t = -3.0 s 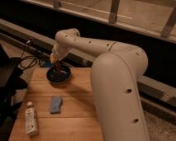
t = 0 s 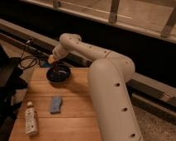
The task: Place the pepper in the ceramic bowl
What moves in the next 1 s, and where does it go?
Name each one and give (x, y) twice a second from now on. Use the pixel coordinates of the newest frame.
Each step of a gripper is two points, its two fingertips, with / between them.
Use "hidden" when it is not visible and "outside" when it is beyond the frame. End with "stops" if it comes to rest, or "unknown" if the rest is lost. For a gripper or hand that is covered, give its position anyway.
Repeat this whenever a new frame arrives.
dark red pepper: (56, 68) (56, 68) (57, 72)
robot's right gripper: (50, 62)/(54, 60) (47, 63)/(58, 58) (48, 63)/(59, 59)

